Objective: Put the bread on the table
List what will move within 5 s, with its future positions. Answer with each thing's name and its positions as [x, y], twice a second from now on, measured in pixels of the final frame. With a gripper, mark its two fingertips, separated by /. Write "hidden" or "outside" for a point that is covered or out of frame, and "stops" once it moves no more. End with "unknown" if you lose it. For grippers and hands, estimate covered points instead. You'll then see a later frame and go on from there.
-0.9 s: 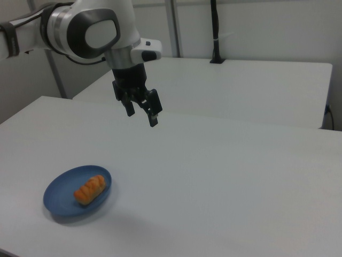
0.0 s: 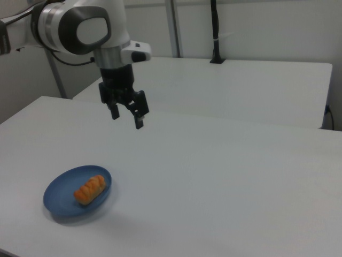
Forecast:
golden bread roll: [90, 190] [90, 190] [90, 190] [90, 188] [90, 183] [90, 170] [90, 137] [120, 158] [150, 180] [181, 201] [182, 206]
gripper: [140, 127]/[118, 119] [118, 149]/[97, 141] [102, 175]/[85, 167] [96, 190]/[81, 182] [95, 194]/[88, 190] [90, 176]/[88, 175] [95, 141]/[92, 139] [147, 150]/[142, 148] [182, 183]/[177, 181] [191, 207]/[181, 202] [195, 213]/[176, 204]

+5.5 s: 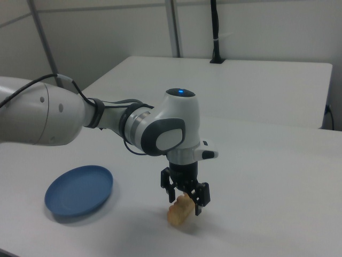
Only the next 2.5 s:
gripper: [198, 214]/[175, 202] [204, 214]/[180, 202] [215, 215]/[190, 201] [210, 188]/[184, 176] [157, 127]/[131, 120] [119, 111]/[95, 107]

